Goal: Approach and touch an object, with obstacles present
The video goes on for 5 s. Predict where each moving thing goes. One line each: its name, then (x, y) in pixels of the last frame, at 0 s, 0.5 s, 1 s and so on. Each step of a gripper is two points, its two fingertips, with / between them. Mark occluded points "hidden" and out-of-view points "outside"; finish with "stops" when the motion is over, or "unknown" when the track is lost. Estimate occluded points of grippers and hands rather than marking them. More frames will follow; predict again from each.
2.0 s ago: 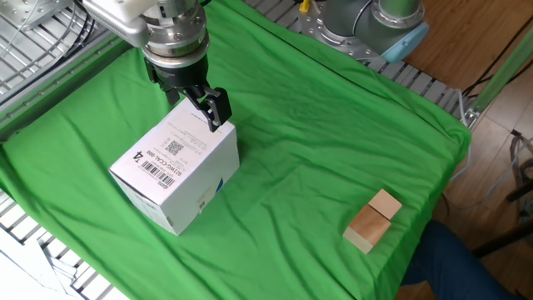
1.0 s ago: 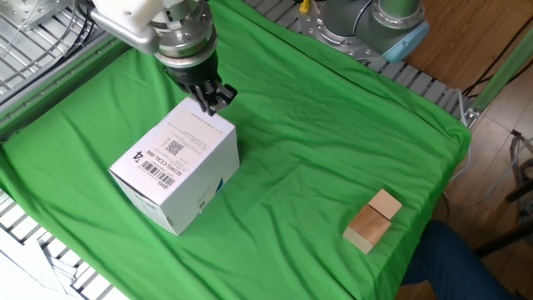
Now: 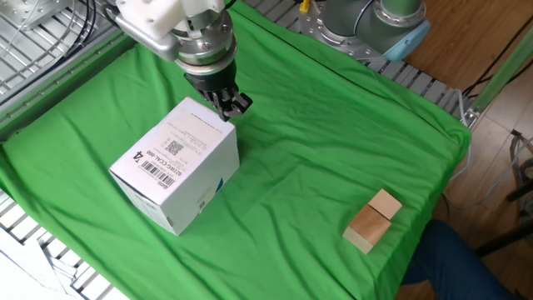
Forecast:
gripper: (227, 114)/(226, 114) (228, 115)/(227, 114) (224, 117)/(223, 116) (221, 119)/(220, 118) (219, 117)/(218, 117) (221, 113)/(220, 113) (228, 116)/(228, 116) (242, 131)/(242, 130) (253, 141)/(252, 140) (261, 143)/(260, 143) (263, 147)/(262, 147)

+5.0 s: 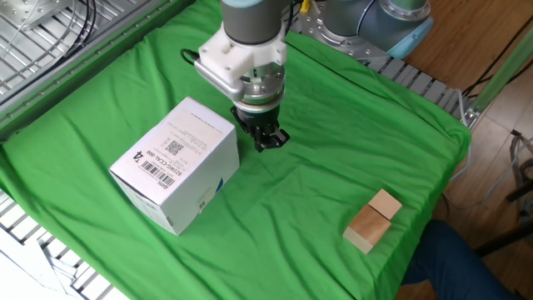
gripper: (263, 147)/(262, 146) (260, 152)/(259, 151) (258, 154)/(257, 154) (257, 153)/(256, 152) (258, 151)/(257, 151) (258, 151)/(257, 151) (256, 152)/(256, 151) (253, 153)/(252, 152) stops

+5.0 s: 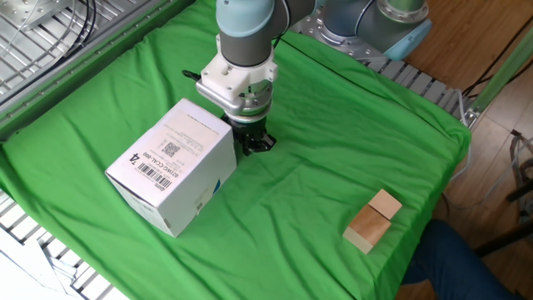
gripper: (250, 152)/(249, 152) (248, 151)/(247, 150) (246, 149)/(245, 148) (243, 146)/(242, 146) (239, 142)/(238, 142) (235, 139)/(234, 138) (231, 134)/(230, 134) (228, 131)/(227, 131) (226, 125)/(225, 124) (223, 105)/(222, 105) (226, 78)/(225, 77)

